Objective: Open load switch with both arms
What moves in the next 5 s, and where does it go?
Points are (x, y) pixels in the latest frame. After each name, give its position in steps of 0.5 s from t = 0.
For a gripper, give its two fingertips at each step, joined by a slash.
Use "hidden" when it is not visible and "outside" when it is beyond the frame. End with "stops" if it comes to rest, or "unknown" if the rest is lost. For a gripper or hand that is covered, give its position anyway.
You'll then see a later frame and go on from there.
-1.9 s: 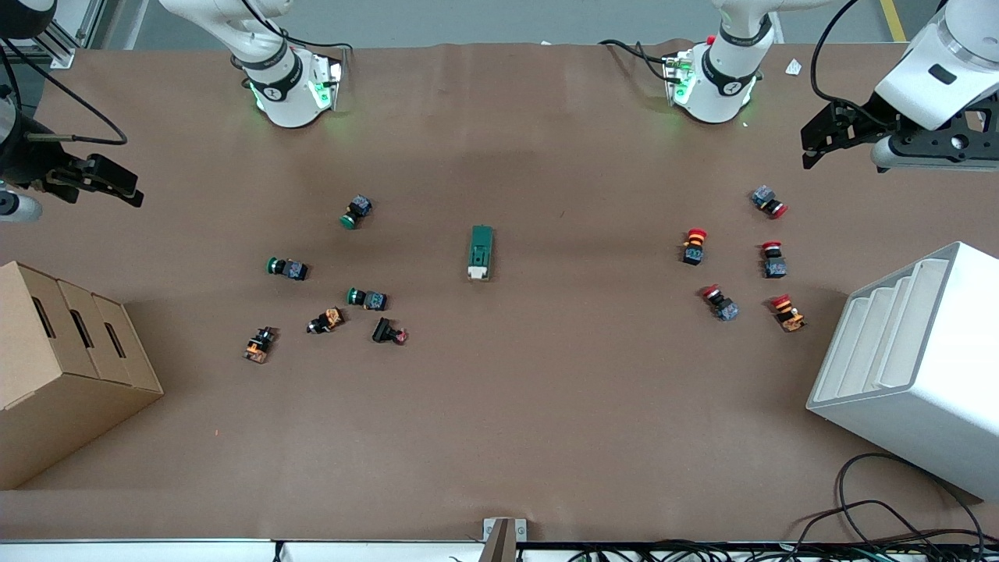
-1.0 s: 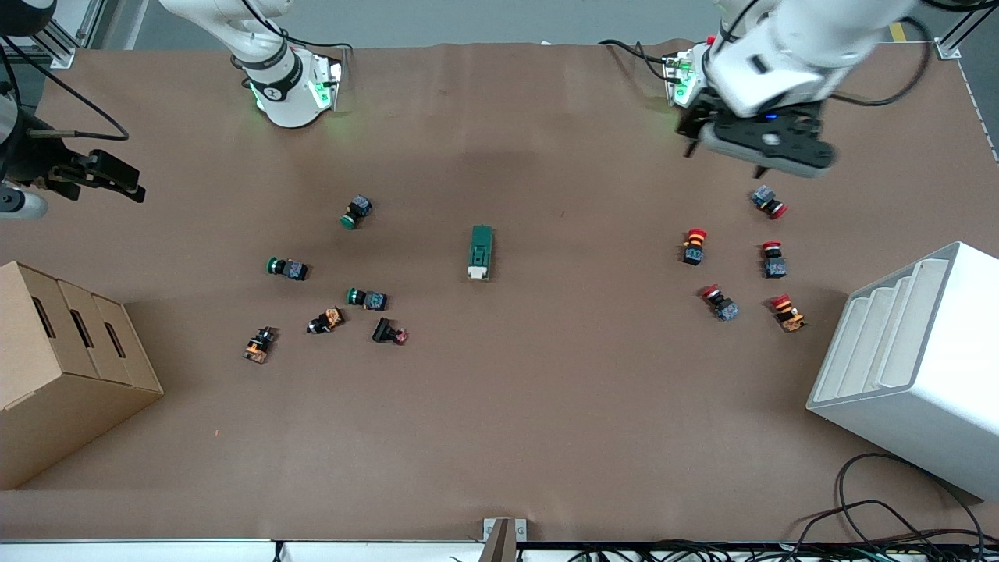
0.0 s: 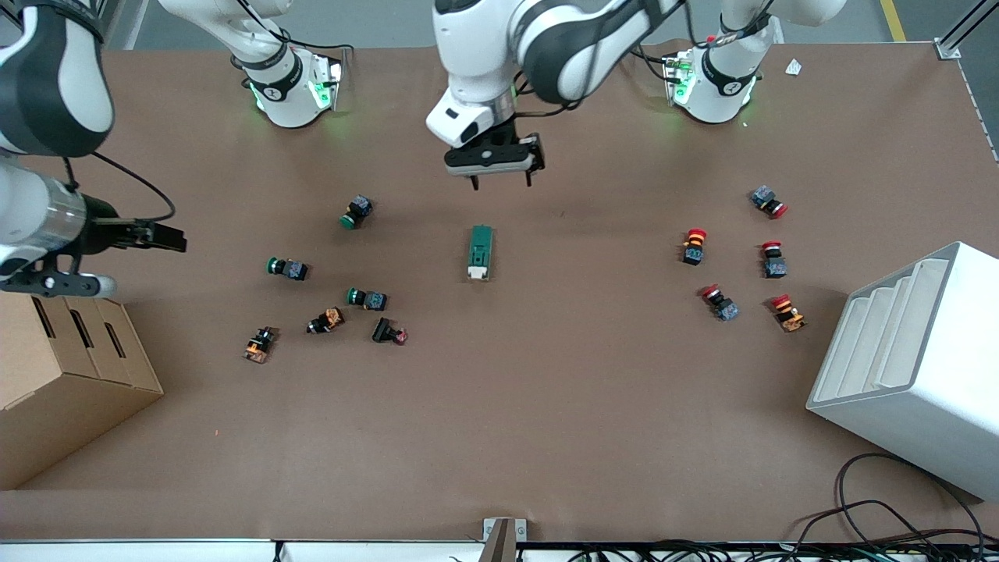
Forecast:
robot's left gripper: (478, 187)/(527, 183) (457, 214)/(499, 205) (457, 230)/(497, 224) (459, 232)/(498, 232) (466, 243)/(504, 243) stops
robot's right gripper: (129, 243)/(183, 246) (252, 264)/(298, 282) (357, 273)/(391, 302) (421, 277)/(442, 313) (446, 266)/(462, 303) (463, 247)/(478, 284) (461, 239)/(475, 276) (464, 221)/(481, 258) (462, 218)/(480, 254) (458, 211)/(478, 247) (458, 197)/(478, 232)

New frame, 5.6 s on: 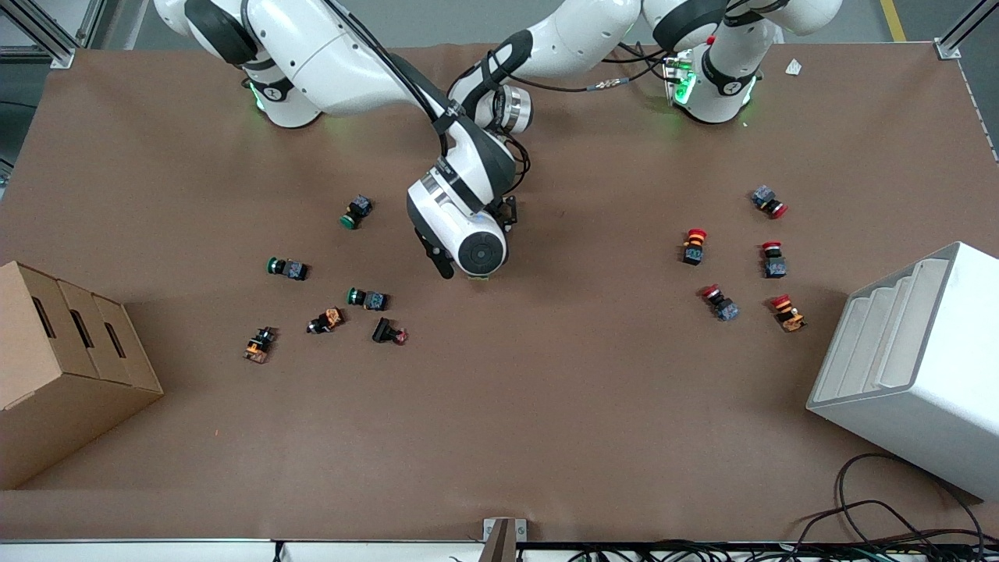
robot's left gripper: (464, 242)/(502, 243) (464, 242)/(502, 243) (464, 242)/(502, 243) (461, 236)/(498, 237) (457, 226)/(496, 221) (444, 231)/(486, 224) (452, 233)/(500, 225) (500, 238)/(557, 230) (597, 223)/(661, 224) (742, 210)/(810, 209) (793, 192)/(863, 194)
robot's right gripper: (458, 196)/(477, 230) (460, 198)/(480, 233) (432, 224)/(461, 253) (295, 278)/(341, 292) (178, 300)/(229, 301) (117, 290)/(174, 290) (104, 280)/(162, 282) (97, 264)/(155, 266) (93, 235)/(152, 236) (80, 225)/(140, 226) (74, 213)/(133, 215)

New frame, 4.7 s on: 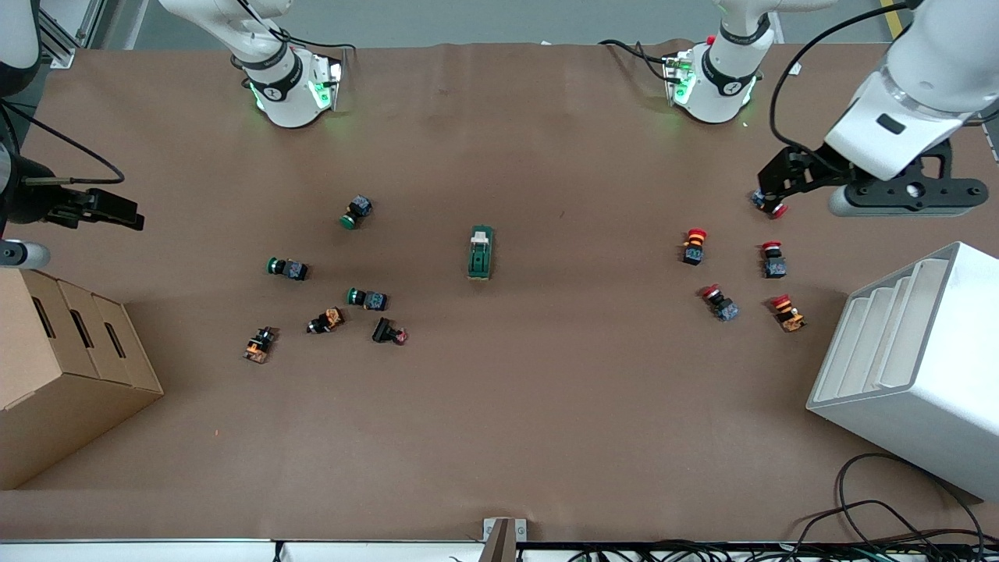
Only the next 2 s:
robot's left gripper: (768, 207)/(838, 207) (816, 178)/(884, 179) (808, 156)/(875, 159) (817, 157)/(885, 159) (821, 159)/(888, 160)
robot's right gripper: (81, 223)/(141, 224) (68, 200)/(129, 203) (59, 197)/(121, 199) (69, 196)/(131, 197) (80, 178)/(140, 178)

